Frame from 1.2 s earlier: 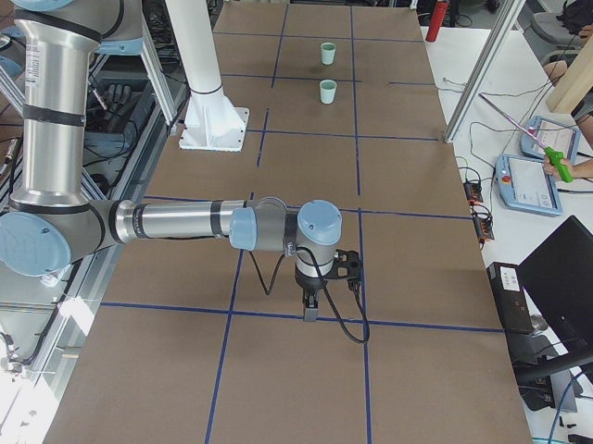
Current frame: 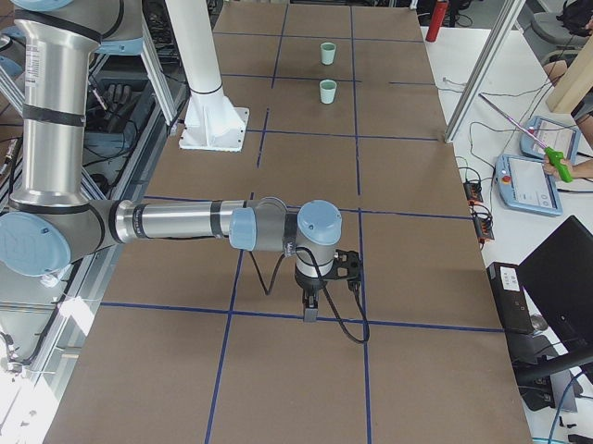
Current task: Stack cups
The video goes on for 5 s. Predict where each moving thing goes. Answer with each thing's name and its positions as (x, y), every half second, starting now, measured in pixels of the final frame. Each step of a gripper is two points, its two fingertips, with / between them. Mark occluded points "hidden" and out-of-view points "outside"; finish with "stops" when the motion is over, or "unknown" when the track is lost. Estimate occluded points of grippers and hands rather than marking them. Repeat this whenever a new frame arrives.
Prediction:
mint green cup: (328, 54) (328, 54) (328, 54) (328, 54) (328, 54) (328, 52) (332, 41) (335, 29) (334, 44) (333, 60) (333, 70)
right gripper: outside outside outside (332, 44)/(332, 40) (330, 47)/(330, 43) (328, 48)/(328, 45) (332, 36)/(332, 33) (335, 24)/(335, 22) (334, 38)/(334, 37) (332, 54)/(332, 52) (331, 64)/(331, 62)

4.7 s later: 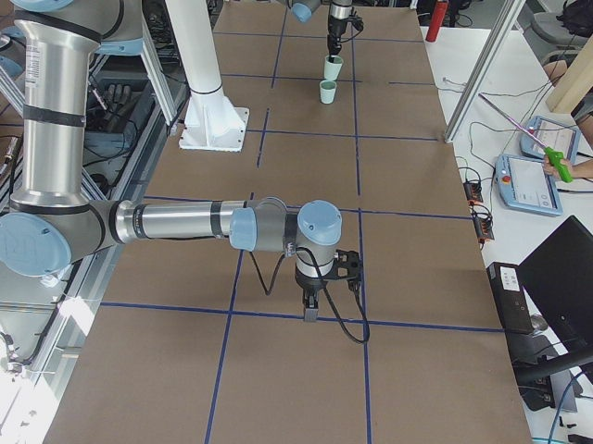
mint green cup: (333, 68) (333, 72) (331, 75) (328, 77) (328, 81) (328, 84) stops
right gripper: (331, 62)/(331, 60) (332, 66)/(332, 64) (329, 69)/(329, 67) (327, 71)/(327, 69) (332, 63)/(332, 59) (336, 54)/(336, 49) (339, 48)/(339, 43) outside outside outside outside

